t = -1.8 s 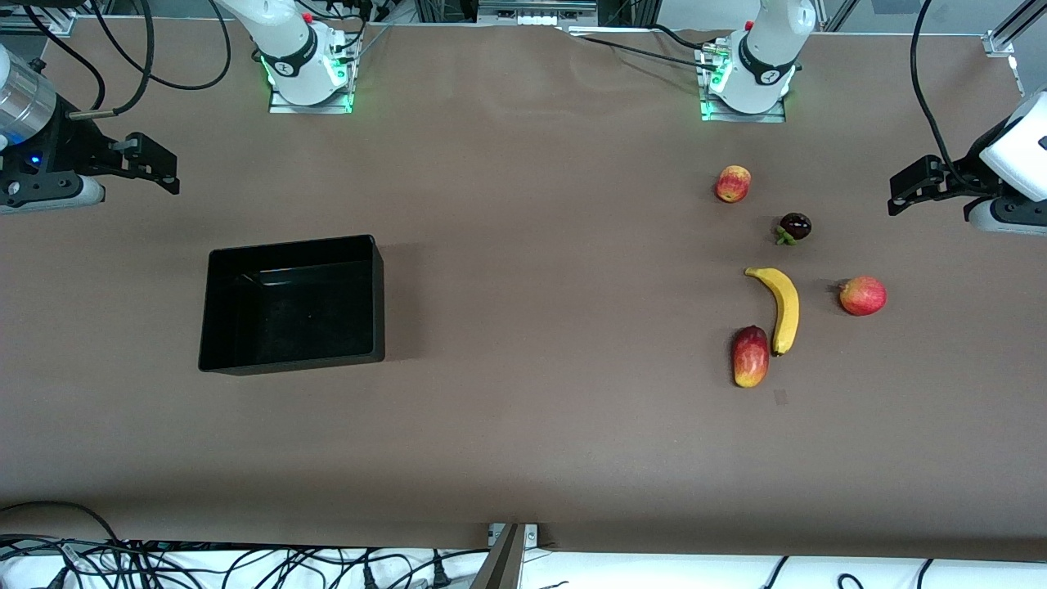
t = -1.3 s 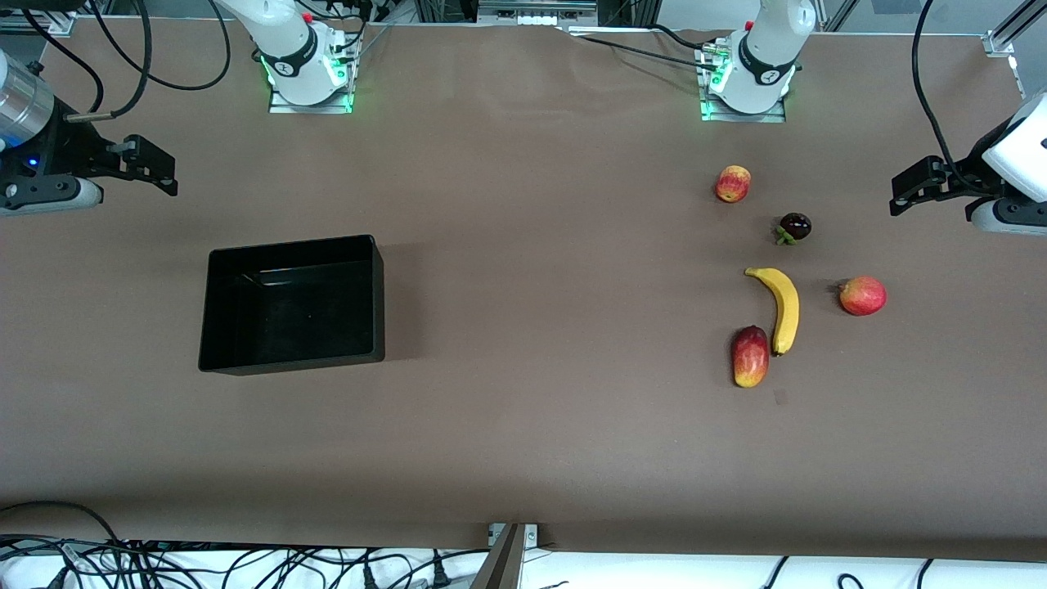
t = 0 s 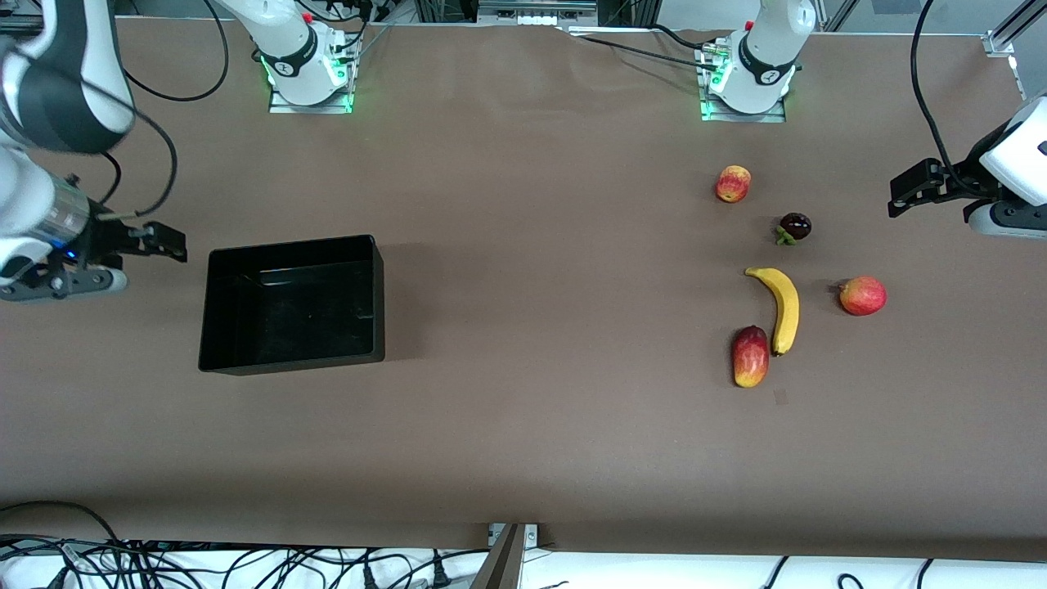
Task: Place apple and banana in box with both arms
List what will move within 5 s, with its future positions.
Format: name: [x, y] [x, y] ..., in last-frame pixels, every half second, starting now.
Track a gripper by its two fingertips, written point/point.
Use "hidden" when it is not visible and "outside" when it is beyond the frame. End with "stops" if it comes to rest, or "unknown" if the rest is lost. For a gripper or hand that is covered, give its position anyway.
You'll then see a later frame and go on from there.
black box: [293, 304] [293, 304] [293, 304] [293, 304] [305, 304] [357, 301] [433, 293] [507, 286] [548, 286] [585, 268] [599, 263]
red-yellow apple: [733, 183] [733, 183] [733, 183] [733, 183] [733, 183] [733, 183] [733, 183] [734, 184] [745, 199] [774, 239] [770, 258]
robot's left gripper: [892, 212]/[961, 217] [892, 212]/[961, 217] [880, 203]/[945, 207] [840, 203]/[897, 208] [761, 195]/[810, 202] [734, 185]/[776, 193] [714, 180]/[753, 189] [710, 176]/[739, 183] [725, 202]/[756, 209] [764, 246]/[798, 249] [746, 260]/[781, 261]
robot's right gripper: [123, 263]/[182, 257] [166, 300]/[213, 294] [183, 307]/[226, 302] [202, 304]/[220, 302] [210, 300]/[213, 300] [272, 299]/[275, 299] [345, 282]/[347, 282] [423, 270]/[426, 270] [469, 266]/[472, 266] [506, 250]/[508, 250] [512, 259]/[515, 259]

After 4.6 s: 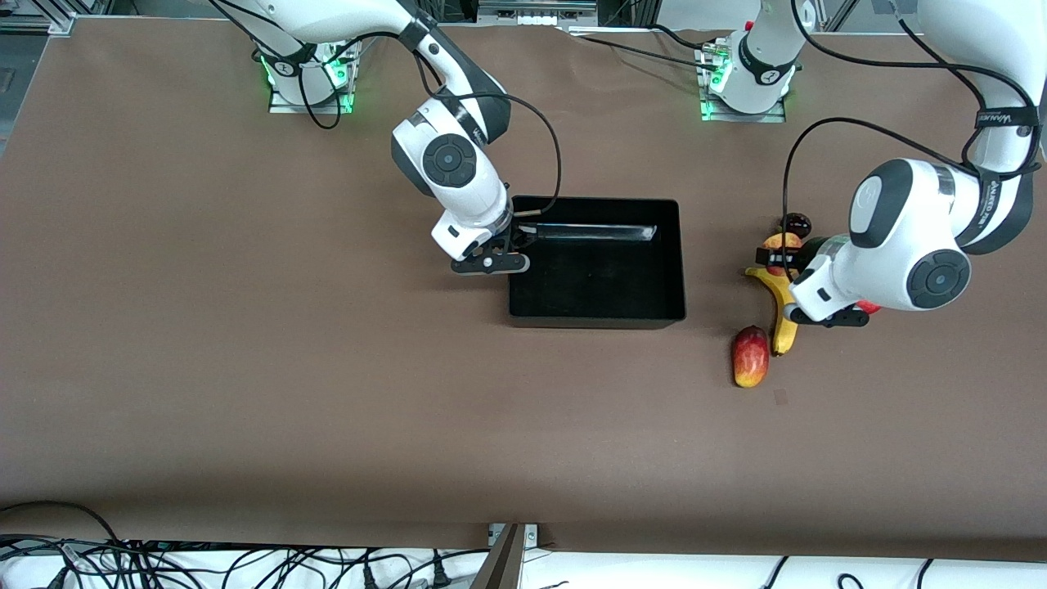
red-yellow apple: [782, 250] [767, 260] [729, 254] [689, 247] [644, 246] stops
robot's left gripper: [760, 254]/[795, 255] [745, 260]/[780, 262] [713, 252]/[748, 256] [669, 248]/[703, 254] [623, 245]/[655, 251] [619, 249]/[649, 258] [619, 244]/[660, 255] [717, 278]/[768, 281] [783, 310]/[830, 316] [764, 311]/[804, 320] [784, 312]/[800, 317]
robot's right gripper: [510, 250]/[512, 250] [512, 264]/[515, 263] [514, 271]/[516, 271] [497, 284]/[527, 283] [406, 309]/[456, 312] [291, 283]/[349, 285] [200, 229]/[259, 227] [154, 216]/[216, 213] [141, 212]/[205, 210] [135, 212]/[200, 210] [130, 210]/[195, 211]

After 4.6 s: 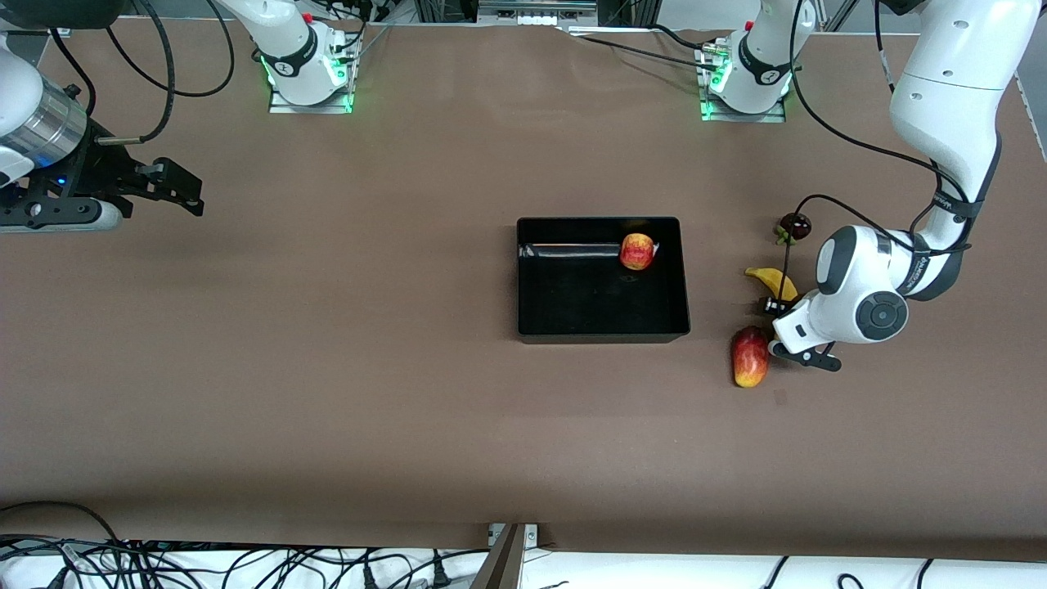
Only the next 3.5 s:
yellow banana: [780, 308] [788, 302] [701, 291] [614, 280] [579, 276] stops
robot's left gripper: [763, 309]/[796, 317] [791, 309]/[807, 314] [708, 292]/[726, 298] [581, 280]/[597, 284] [576, 280]/[592, 284] [583, 295]/[624, 300] [774, 259]/[837, 255] [866, 226]/[933, 224]

